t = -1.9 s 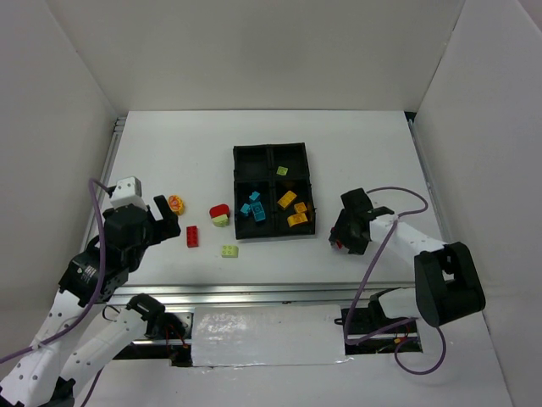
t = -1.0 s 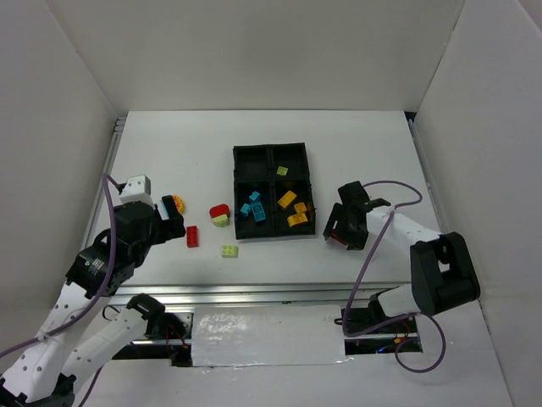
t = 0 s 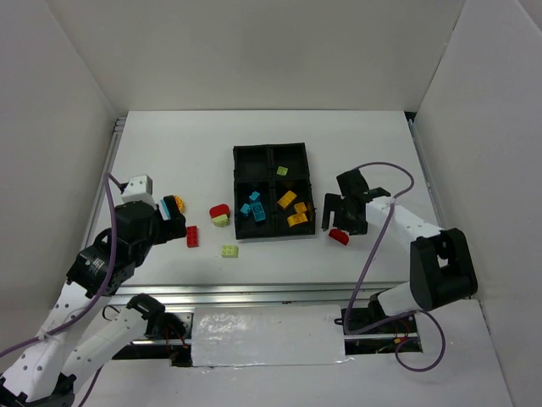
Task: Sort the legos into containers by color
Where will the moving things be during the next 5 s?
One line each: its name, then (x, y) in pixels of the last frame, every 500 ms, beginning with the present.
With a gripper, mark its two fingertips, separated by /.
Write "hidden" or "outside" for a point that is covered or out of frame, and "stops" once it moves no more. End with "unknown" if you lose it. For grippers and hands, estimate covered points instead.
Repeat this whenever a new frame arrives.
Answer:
red rounded lego: (339, 237) (338, 235) (336, 217) (330, 187) (303, 155) (293, 158) (293, 155) (291, 155) (272, 156) (258, 168) (263, 172)
robot's left gripper: (152, 222)/(185, 216) (152, 222)/(184, 216) (152, 222)/(184, 216) (144, 223)/(176, 214) (145, 223)/(178, 214) (148, 223)/(180, 215) (148, 223)/(181, 216) (148, 223)/(181, 215) (147, 223)/(180, 215) (146, 223)/(178, 215) (134, 227)/(166, 214)
robot's right gripper: (325, 228)/(350, 232) (335, 232)/(343, 234) (339, 228)/(347, 230) (330, 187)/(337, 190) (301, 153)/(308, 156) (294, 155)/(301, 158) (293, 150)/(300, 153) (293, 151)/(299, 154) (270, 155)/(277, 158) (242, 152)/(267, 159) (211, 176)/(239, 171)

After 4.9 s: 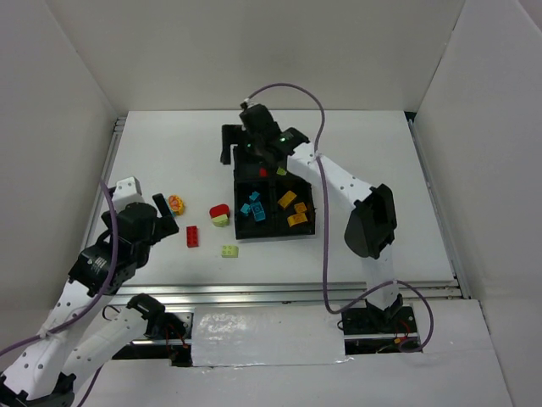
red rectangular lego: (192, 237) (192, 237) (192, 237) (192, 235) (203, 184) (249, 143) (253, 163) stops
robot's left gripper: (138, 225)/(170, 214) (166, 228)/(195, 218) (183, 240)/(207, 232) (190, 240)/(201, 236) (200, 189)/(211, 183) (244, 146)/(254, 144) (240, 150)/(263, 146) (198, 174)/(224, 164) (198, 227)/(220, 216) (212, 247)/(237, 242) (218, 249)/(239, 249)
robot's right gripper: (222, 160)/(249, 159) (258, 195)/(289, 192) (294, 204)/(321, 200) (289, 207)/(316, 203) (297, 201)/(326, 198) (313, 202)/(340, 201) (308, 204)/(336, 203) (299, 210)/(327, 207) (292, 218)/(319, 214) (293, 223)/(319, 218) (292, 223)/(318, 219)

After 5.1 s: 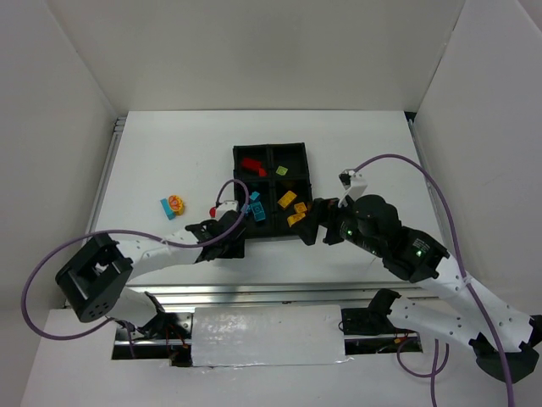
lime green rectangular lego: hidden hidden hidden hidden (260, 249) (259, 249) (259, 248) (269, 213) (279, 167) (291, 162) (294, 161)
robot's left gripper: (221, 249)/(241, 250) (228, 251)/(243, 251) (226, 250)/(241, 252) (244, 243)/(256, 251) (255, 243)/(266, 254) (255, 245)/(265, 256) (253, 242)/(265, 255) (233, 222)/(259, 234) (196, 224)/(229, 221) (176, 233)/(210, 233) (173, 232)/(208, 233)
robot's right gripper: (292, 223)/(318, 219) (293, 225)/(319, 220) (288, 220)/(314, 218) (258, 237)/(279, 236) (253, 240)/(271, 240) (251, 250)/(263, 250) (253, 250)/(258, 249) (260, 222)/(266, 222) (278, 158)/(285, 160) (293, 156)/(300, 157) (292, 156)/(299, 157)

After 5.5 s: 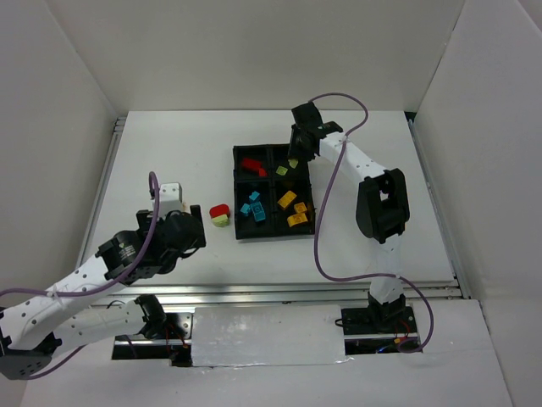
orange rounded printed lego: (176, 204) (176, 204) (176, 204) hidden (176, 204) (177, 205) (176, 208) (195, 198) (214, 196) (220, 197) (248, 189)
long teal lego: hidden hidden hidden hidden (167, 209) (167, 210) (167, 212) (186, 206) hidden (212, 207) (238, 199)
robot's left gripper: (164, 230)/(199, 227) (162, 230)/(196, 225) (162, 230)/(196, 225) (171, 237)/(201, 226) (170, 219)/(194, 204) (161, 211)/(183, 197) (164, 211)/(183, 201) (190, 196)/(204, 181) (212, 207)/(224, 191) (215, 207)/(227, 190) (215, 201)/(236, 188)
robot's right gripper: (291, 156)/(298, 158) (291, 156)/(298, 158) (281, 146)/(307, 151) (285, 158)/(313, 162) (282, 188)/(309, 187) (275, 196)/(301, 193) (274, 200)/(300, 197) (244, 232)/(263, 224) (217, 215)/(237, 206) (212, 204)/(224, 199) (223, 200)/(232, 197)

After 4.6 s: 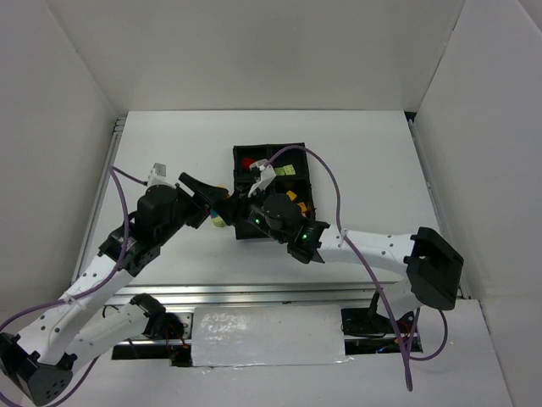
orange rounded printed lego: (220, 196) (253, 188) (271, 209) (270, 213) (268, 212) (282, 196) (305, 162) (291, 193) (284, 207) stops
long teal lego: (212, 207) (243, 198) (261, 221) (261, 226) (259, 226) (258, 228) (252, 222) (245, 215) (248, 206) (250, 201) (248, 199)
robot's left gripper: (215, 206)/(226, 190) (214, 197)/(236, 186) (241, 208)/(251, 222) (251, 214)/(254, 230) (257, 217)/(258, 225) (257, 220)/(259, 228) (246, 210)/(252, 217) (235, 206)/(244, 210) (240, 189)/(251, 190) (239, 185)/(259, 184) (213, 181)/(240, 173)
robot's right gripper: (213, 202)/(221, 199) (234, 196)/(242, 193) (269, 220)/(269, 214) (268, 223)/(267, 216) (263, 225)/(263, 218) (288, 200)/(290, 194) (298, 165)/(307, 167) (285, 184)/(303, 186) (282, 174)/(309, 178) (300, 181)/(326, 182) (298, 190)/(324, 191)

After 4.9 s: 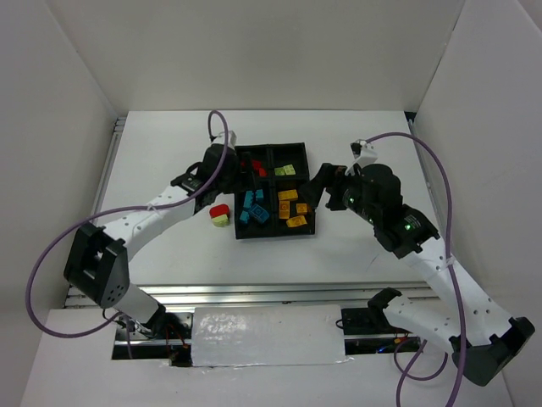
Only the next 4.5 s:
robot's left gripper: (231, 182)/(256, 179) (192, 207)/(219, 195) (198, 225)/(221, 214) (205, 225)/(226, 214) (208, 222)/(226, 212) (206, 222)/(225, 211) (205, 219)/(222, 210) (196, 227)/(219, 220) (203, 221)/(225, 218) (204, 216)/(227, 214)
robot's right gripper: (300, 187)/(326, 187) (294, 195)/(319, 195) (293, 200)/(318, 199) (293, 201)/(318, 199) (291, 203)/(316, 201) (290, 205)/(314, 203) stops

